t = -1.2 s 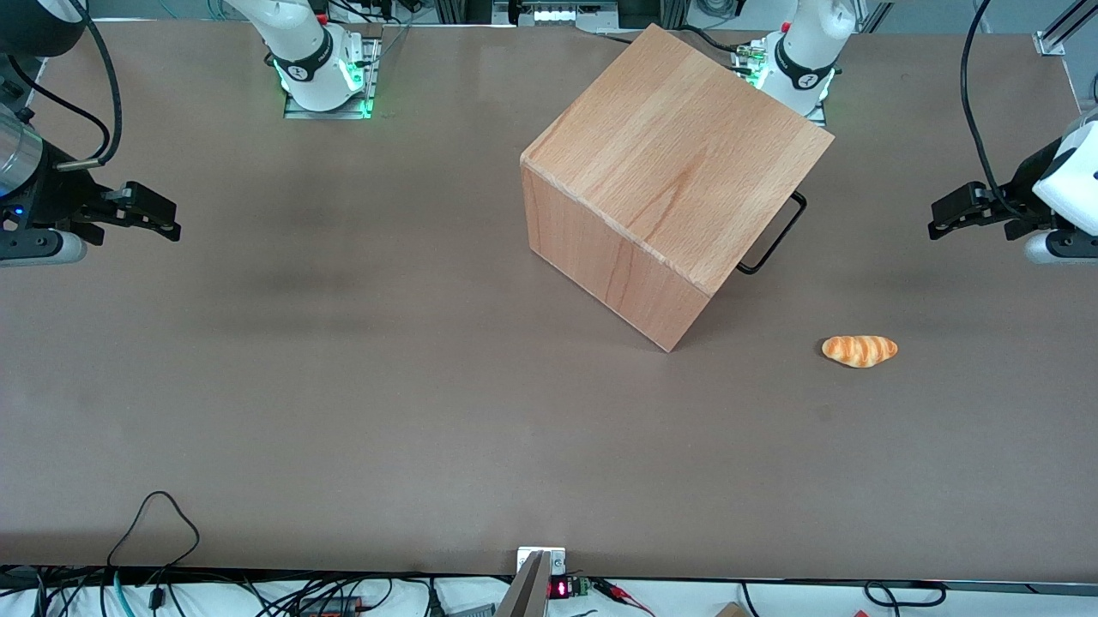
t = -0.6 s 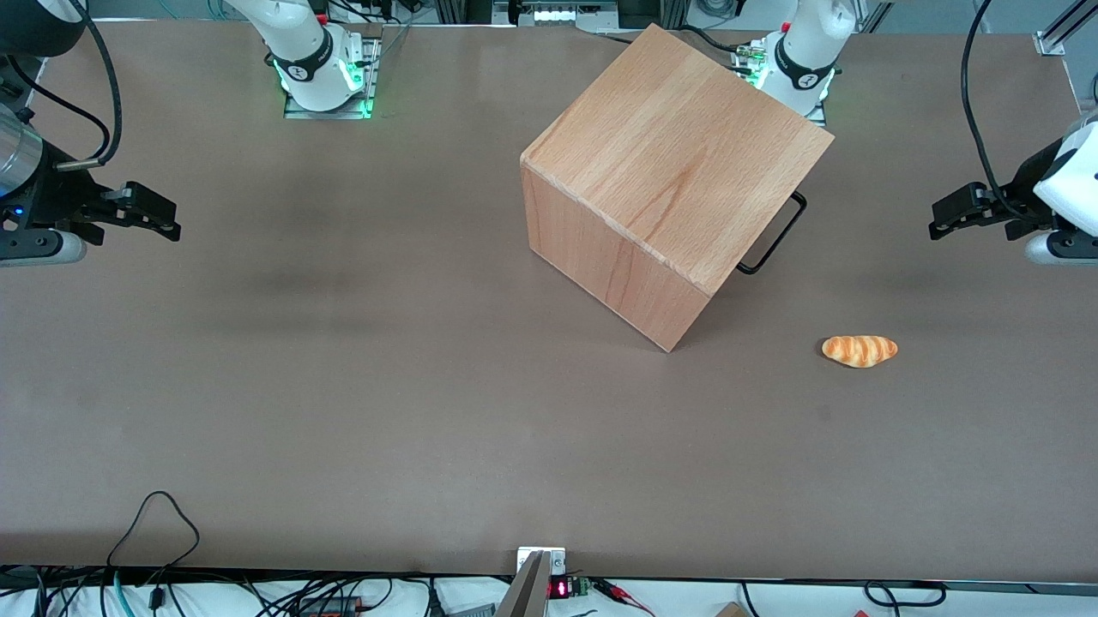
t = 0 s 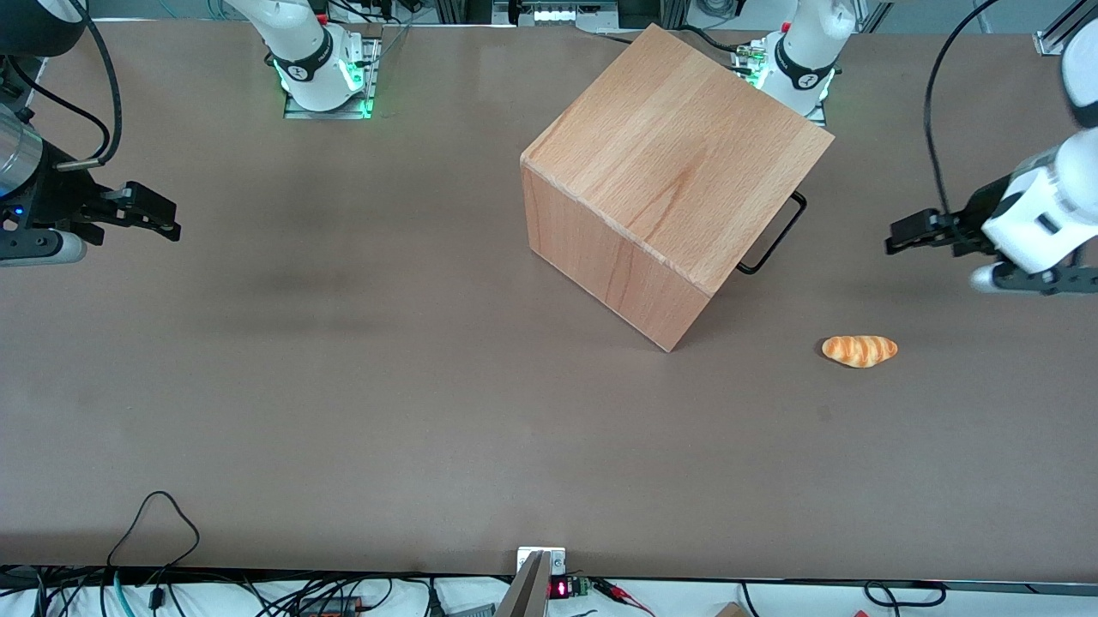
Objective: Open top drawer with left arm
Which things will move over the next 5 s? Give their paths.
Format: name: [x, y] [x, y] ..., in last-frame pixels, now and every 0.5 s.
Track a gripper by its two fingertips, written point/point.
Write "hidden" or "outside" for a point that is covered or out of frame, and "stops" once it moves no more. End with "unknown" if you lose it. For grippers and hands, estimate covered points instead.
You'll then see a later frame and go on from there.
wooden drawer with black handle: [681, 192] [681, 192] [681, 192] [681, 192] [681, 192] [700, 205] [772, 250] [820, 281] [826, 286] stops
gripper: [893, 245]/[955, 247] [836, 252]/[888, 266] [791, 240]/[838, 263] [781, 235]/[824, 261] [775, 233]/[816, 261] [777, 249]/[817, 280] [863, 307]/[913, 329] [914, 333]/[969, 353] [929, 333]/[986, 352] [991, 278]/[1060, 291] [985, 224]/[1057, 228]

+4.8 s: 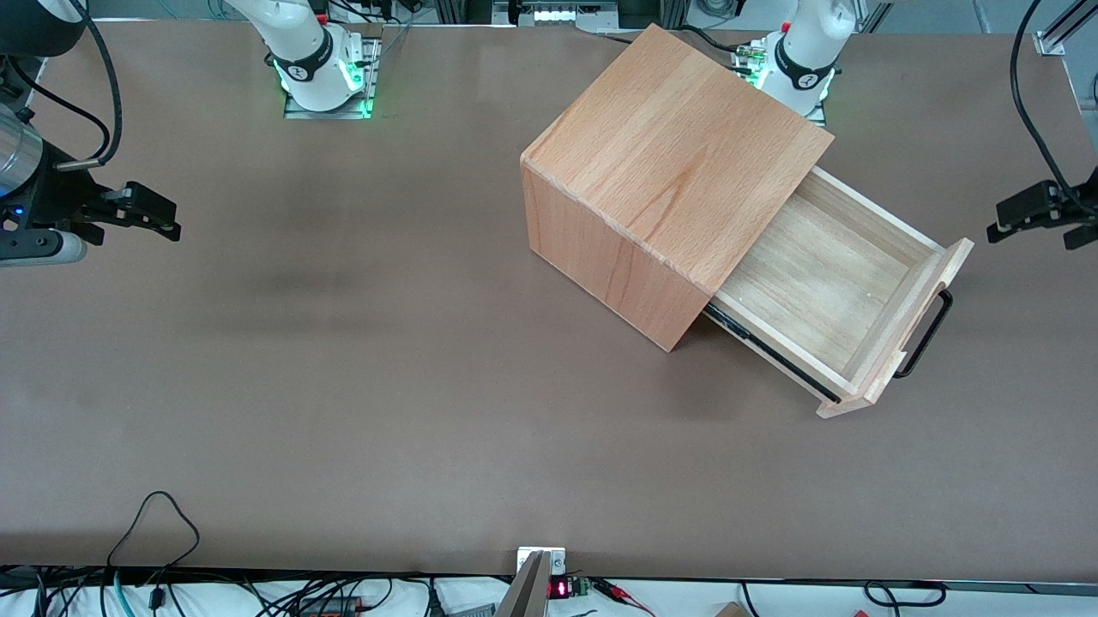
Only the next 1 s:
gripper: [992, 237]/[1064, 243] [966, 213]/[1036, 213] [966, 213]/[1036, 211]

